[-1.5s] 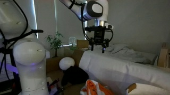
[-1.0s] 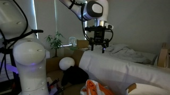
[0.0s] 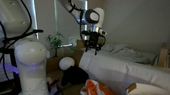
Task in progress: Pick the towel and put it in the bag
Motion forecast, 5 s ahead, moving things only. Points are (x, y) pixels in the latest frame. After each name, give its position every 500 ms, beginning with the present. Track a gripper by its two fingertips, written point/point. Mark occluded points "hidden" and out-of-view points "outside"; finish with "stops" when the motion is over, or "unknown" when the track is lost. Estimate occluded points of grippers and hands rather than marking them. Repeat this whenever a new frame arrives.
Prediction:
gripper: (95, 55)/(86, 52) (92, 59)/(85, 57) (88, 66)/(81, 64) (87, 71)/(80, 69) (93, 74)/(85, 72) (92, 74)/(84, 73) (91, 78)/(83, 77) (92, 77)/(85, 76) (94, 80)/(87, 78) (93, 87)/(85, 84) (97, 85)/(89, 85)

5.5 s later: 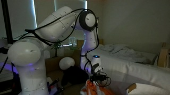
orange and white striped towel: (97, 90) (97, 90) (96, 91) (96, 91) (96, 91) (96, 90) (97, 89) (98, 86) (100, 83) (101, 80) (103, 77)
gripper: (100, 83)/(93, 84) (99, 90)/(92, 89) (99, 94)/(92, 94) (97, 94)/(94, 94) (96, 94)/(95, 94) (96, 93)/(95, 93) (98, 87)/(97, 87) (101, 78)/(100, 78) (104, 70)/(102, 70) (105, 62)/(104, 62) (104, 62)/(103, 62)

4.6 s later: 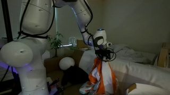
orange and white striped towel: (101, 79) (103, 77) (105, 75) (107, 71) (109, 65) (114, 57) (122, 50) (129, 43) (137, 41) (145, 39) (146, 39)
gripper: (105, 61)/(104, 61) (105, 63)/(104, 63) (110, 54)/(109, 54) (114, 43)/(113, 43) (113, 31)/(112, 31) (119, 22)/(118, 22) (125, 12)/(124, 12) (133, 1)/(131, 2) outside outside outside

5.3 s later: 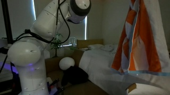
orange and white striped towel: (143, 41) (149, 44) (156, 48) (158, 56) (160, 67) (160, 75) (160, 77) (161, 78) (160, 80) (160, 82) (159, 84)

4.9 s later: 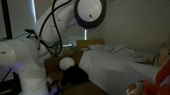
orange and white striped towel: (159, 84) (158, 86) (158, 87) (156, 89) (155, 90) (155, 89) (156, 89) (156, 89) (154, 90) (153, 90) (152, 90)

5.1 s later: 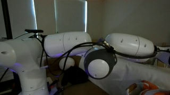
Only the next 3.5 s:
gripper: outside outside outside outside outside outside/(161, 53) (169, 39)/(152, 40) (166, 36)/(149, 37)

